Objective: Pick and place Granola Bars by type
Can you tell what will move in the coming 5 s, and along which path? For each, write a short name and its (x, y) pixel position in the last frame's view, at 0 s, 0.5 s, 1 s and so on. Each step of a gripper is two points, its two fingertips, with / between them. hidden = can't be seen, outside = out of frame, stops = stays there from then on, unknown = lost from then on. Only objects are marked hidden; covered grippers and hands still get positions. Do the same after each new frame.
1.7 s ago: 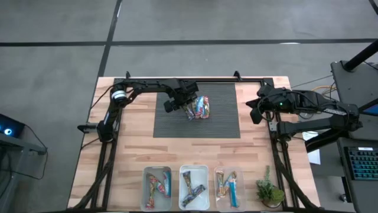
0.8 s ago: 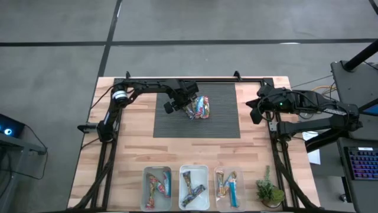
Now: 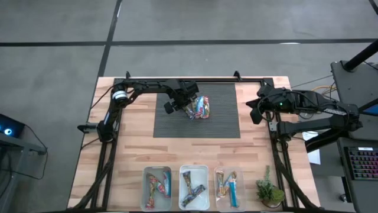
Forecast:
dark blue granola bar: (188, 109) (190, 108) (191, 106) (192, 108) (188, 126) (184, 145) (191, 163) (198, 180) (201, 184) stops
robot's left gripper: (182, 108)/(186, 106) (183, 107)/(185, 106) (186, 105)/(187, 104) (188, 100)/(190, 100) (190, 106)/(192, 106) (183, 135)/(186, 135) (181, 156)/(184, 156) (198, 173)/(200, 173) (203, 178)/(206, 178) (199, 180)/(201, 180) (196, 181)/(201, 182)

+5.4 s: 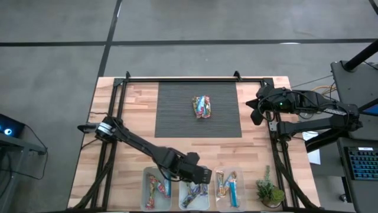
robot's left gripper: (199, 180)/(204, 180) (215, 159)/(215, 159) (201, 108)/(201, 108) (179, 103)/(179, 103) (169, 104)/(169, 104) stops
robot's right gripper: (246, 104)/(246, 104) (246, 104)/(246, 104) (236, 109)/(236, 109) (221, 107)/(221, 107) (218, 98)/(218, 98) (219, 92)/(222, 87) (218, 95)/(218, 85) (217, 94)/(215, 85) (215, 97)/(211, 89) (210, 95)/(211, 87) (203, 96)/(210, 95)

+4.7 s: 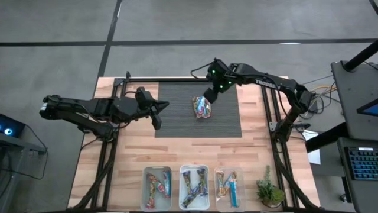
robot's right gripper: (207, 96)/(212, 90) (203, 94)/(210, 93) (201, 98)/(209, 99) (198, 101)/(205, 102) (197, 103)/(205, 104) (197, 102)/(205, 103) (199, 104)/(206, 104) (199, 105)/(207, 105) (198, 105)/(206, 106) stops

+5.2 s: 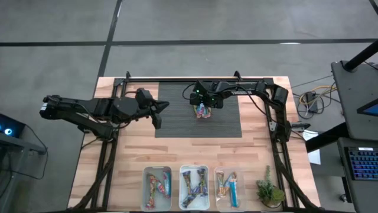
light blue and pink granola bar: (201, 106) (201, 106) (200, 106) (200, 106) (199, 106) (200, 110) (204, 126) (209, 143) (204, 151) (191, 153) (173, 159)
robot's left gripper: (169, 103)/(169, 103) (169, 103)/(169, 103) (169, 103)/(169, 103) (169, 103)/(169, 103) (169, 103)/(169, 103) (169, 103)/(169, 103) (169, 103)/(169, 103) (169, 103)/(169, 103) (169, 103)/(169, 103) (157, 109)/(157, 109) (144, 102)/(144, 102)
robot's right gripper: (197, 105)/(204, 106) (197, 105)/(203, 106) (198, 105)/(202, 106) (199, 106)/(201, 106) (198, 101)/(200, 101) (196, 109)/(197, 109) (203, 124)/(204, 124) (208, 145)/(209, 145) (203, 152)/(204, 151) (192, 153)/(193, 152) (169, 157)/(170, 157)

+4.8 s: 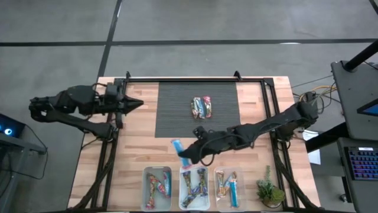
light blue and pink granola bar: (181, 154) (159, 166) (153, 179) (155, 183) (158, 187) (160, 189) (159, 191) (158, 192) stops
robot's right gripper: (180, 154)/(181, 153) (157, 165)/(158, 165) (150, 178)/(152, 177) (152, 181)/(154, 181) (156, 187)/(158, 187) (158, 188)/(161, 188) (157, 187)/(164, 188) (158, 188)/(163, 188) (159, 186)/(159, 186) (174, 161)/(174, 161) (196, 126)/(196, 126)

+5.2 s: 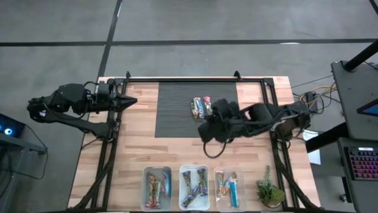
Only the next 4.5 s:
robot's left gripper: (145, 104)/(145, 104) (153, 90)/(154, 93) (163, 84)/(166, 92) (169, 71)/(172, 78) (176, 70)/(180, 75) (185, 77)/(189, 80) (188, 88)/(193, 88) (189, 98)/(195, 98) (189, 105)/(195, 106) (190, 107)/(196, 107)
robot's right gripper: (204, 118)/(204, 118) (220, 97)/(220, 97) (239, 89)/(239, 89) (243, 87)/(243, 87) (245, 87)/(245, 87) (262, 86)/(262, 86) (264, 94)/(264, 94) stops

